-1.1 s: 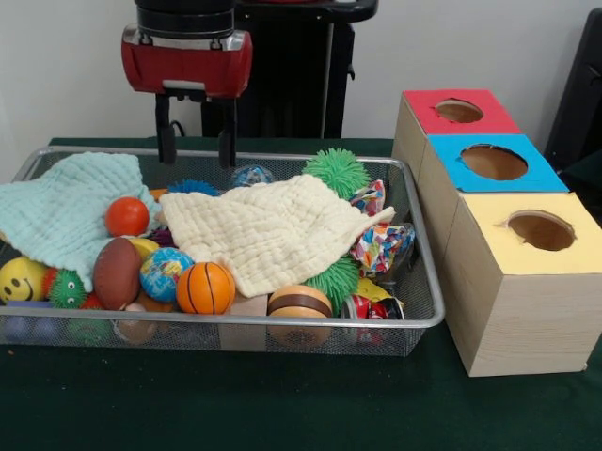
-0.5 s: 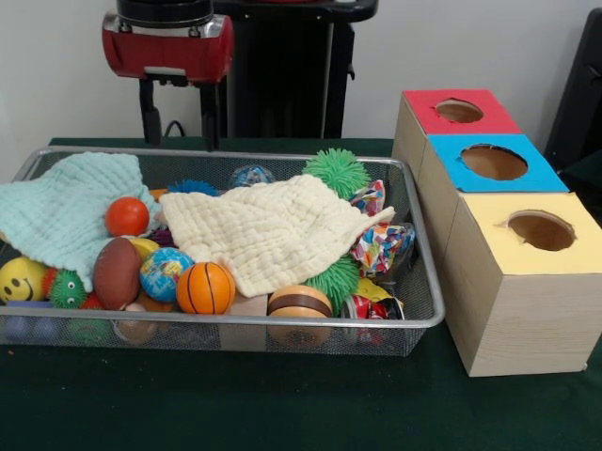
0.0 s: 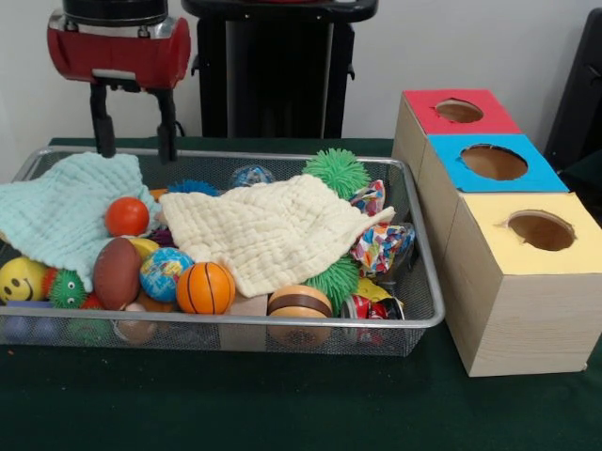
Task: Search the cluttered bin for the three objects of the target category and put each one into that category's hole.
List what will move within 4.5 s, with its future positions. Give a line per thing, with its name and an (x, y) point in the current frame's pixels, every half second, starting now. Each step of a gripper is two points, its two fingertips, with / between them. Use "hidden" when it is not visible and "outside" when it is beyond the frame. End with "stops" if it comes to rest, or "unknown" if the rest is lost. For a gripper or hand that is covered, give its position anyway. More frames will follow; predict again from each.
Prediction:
small orange basketball: (206, 289) (206, 289) (206, 289) (206, 289) (206, 289) (206, 289) (206, 289) (206, 289) (207, 289) (219, 282)
wooden block: (243, 319) (243, 319) (243, 319) (243, 319) (243, 319) (243, 319) (243, 319) (243, 319) (243, 319) (255, 313)
wooden toy burger: (299, 317) (299, 317) (299, 317) (299, 317) (299, 317) (299, 317) (299, 317) (299, 317) (299, 317) (311, 316)
gripper: (154, 160)/(108, 156) (132, 198)/(85, 194) (124, 257)/(78, 252) (144, 307)/(101, 303) (155, 331)/(114, 327) (162, 339)/(121, 335) (154, 325)/(110, 322) (149, 311)/(102, 307) (159, 310)/(115, 307) (175, 299)/(136, 297)

